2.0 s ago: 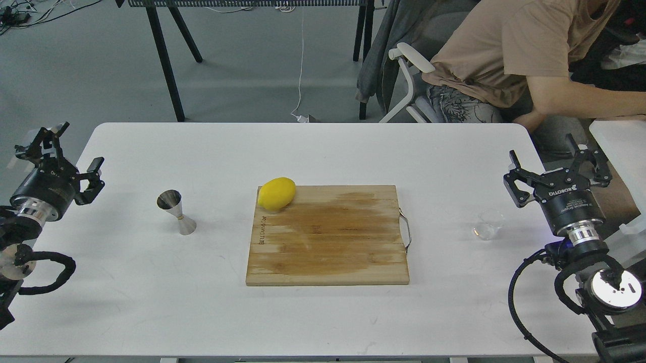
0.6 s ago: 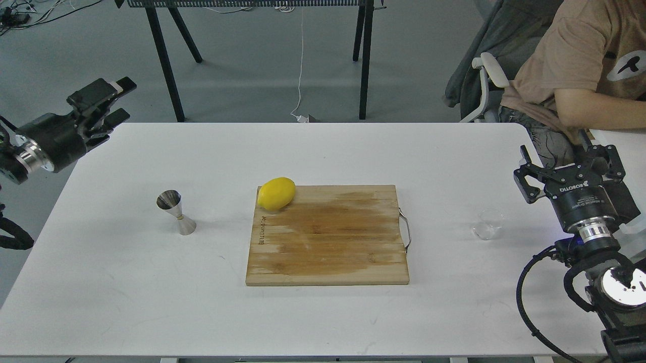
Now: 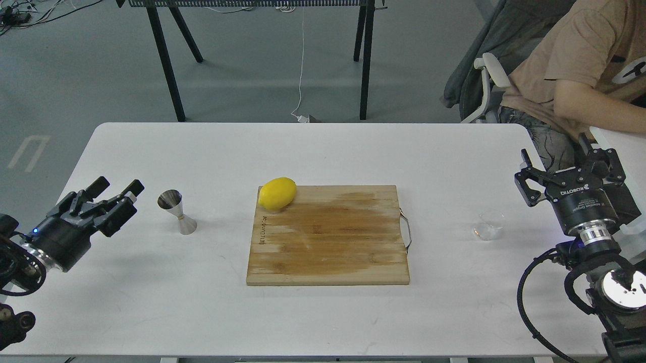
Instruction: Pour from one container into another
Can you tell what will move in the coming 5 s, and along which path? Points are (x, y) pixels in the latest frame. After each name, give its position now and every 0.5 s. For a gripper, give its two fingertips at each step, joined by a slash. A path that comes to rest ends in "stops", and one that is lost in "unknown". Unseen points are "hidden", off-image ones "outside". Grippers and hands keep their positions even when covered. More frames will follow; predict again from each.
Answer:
steel double-cone jigger: (177, 212) (177, 212) (177, 212) (177, 212) (177, 209) (181, 196) (248, 125) (346, 188) (333, 211) (329, 214) (329, 219)
robot's left gripper: (141, 185)/(109, 181) (180, 232)/(149, 226) (188, 220)/(157, 217) (206, 210)/(176, 207) (195, 203)/(184, 203) (191, 197)/(189, 197) (263, 108)/(260, 107) (374, 186)/(371, 184) (348, 210)/(345, 208) (347, 215)/(340, 210) (347, 219)/(337, 212)
robot's right gripper: (582, 134)/(528, 148) (583, 135)/(529, 149) (587, 133)/(533, 147) (591, 132)/(536, 146) (593, 131)/(538, 145) (593, 134)/(538, 148) (594, 134)/(539, 148) stops

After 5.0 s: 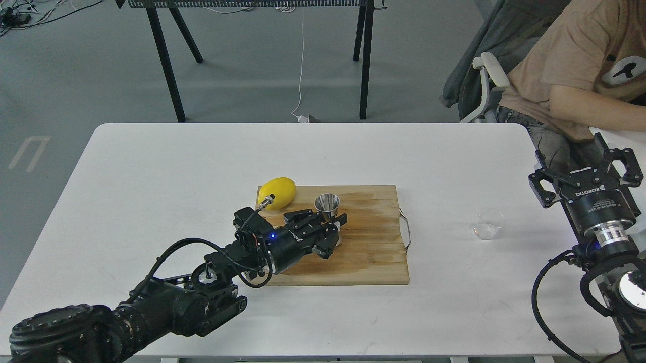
robot's left gripper: (348, 219)/(337, 212) (351, 235)/(326, 217) (349, 240)/(324, 222) (324, 241)/(299, 224) (236, 169)/(217, 175) (112, 102)/(137, 136) (101, 104)/(130, 138) (106, 106)/(135, 140) (106, 110)/(135, 143) (103, 111)/(132, 144) (100, 112)/(129, 145)
robot's right gripper: (598, 134)/(543, 149) (598, 134)/(543, 149) (598, 134)/(543, 149) (598, 134)/(543, 149) (598, 130)/(543, 147) (578, 157)/(527, 170) (560, 225)/(516, 233) (534, 230)/(494, 239) (519, 224)/(480, 233) (503, 213)/(472, 221) (498, 213)/(470, 221)

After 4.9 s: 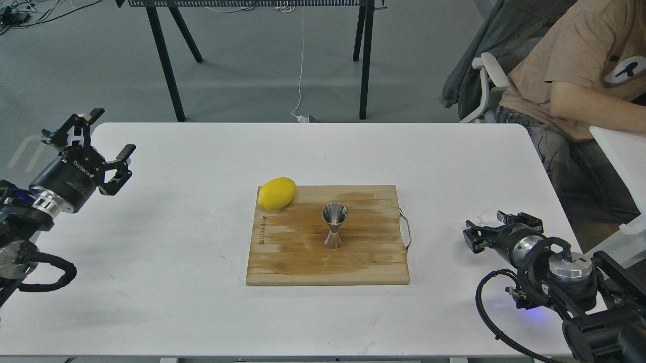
small clear glass cup: (488, 226) (488, 225) (488, 223) (480, 205) (455, 162) (395, 144) (353, 170) (339, 190) (334, 196) (333, 184) (332, 184)
robot's right gripper: (498, 213)/(470, 221) (493, 211)/(472, 217) (491, 210)/(473, 215) (485, 202)/(468, 207) (457, 136)/(440, 148) (377, 123)/(367, 141) (334, 150)/(332, 168) (317, 176)/(321, 192) (310, 187)/(317, 199) (312, 179)/(319, 191) (309, 185)/(318, 195)

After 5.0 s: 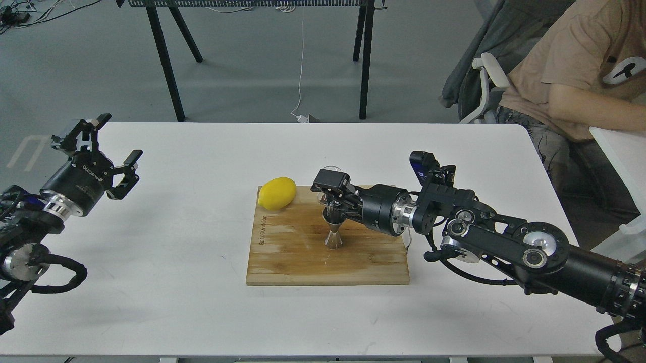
small clear glass cup: (332, 185) (337, 183) (337, 188) (338, 187) (337, 181) (337, 170) (354, 141) (461, 112) (541, 176) (525, 213) (519, 218)
robot's right gripper: (309, 185)/(318, 195) (312, 187)/(322, 196) (312, 192)/(322, 200) (313, 191)/(323, 199) (311, 186)/(321, 195) (311, 170)/(319, 180) (336, 116)/(338, 133) (467, 84)/(449, 98) (547, 158)/(527, 159) (533, 198)/(516, 197) (530, 206)/(511, 205)

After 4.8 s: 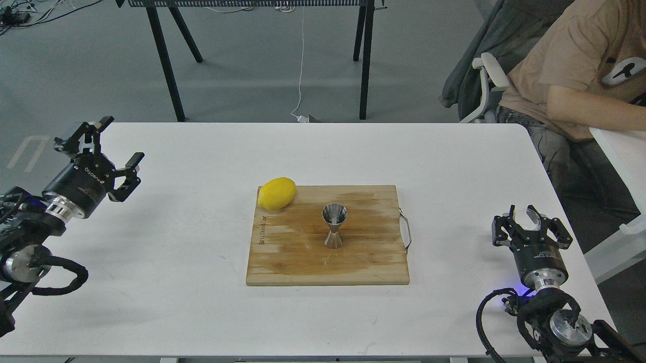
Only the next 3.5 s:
small clear glass cup: (522, 220) (512, 215) (503, 214) (496, 218) stops
robot's left gripper: (110, 120)/(138, 153) (113, 121)/(141, 153) (113, 120)/(141, 153) (112, 121)/(140, 153) (112, 120)/(140, 153) (111, 122)/(139, 154) (118, 130)/(146, 162) unknown
robot's right gripper: (532, 204)/(513, 203) (524, 197)/(505, 197) (508, 202)/(488, 203) (512, 205)/(484, 205) (517, 209)/(478, 209) (527, 185)/(484, 188) (552, 124)/(506, 148) unknown

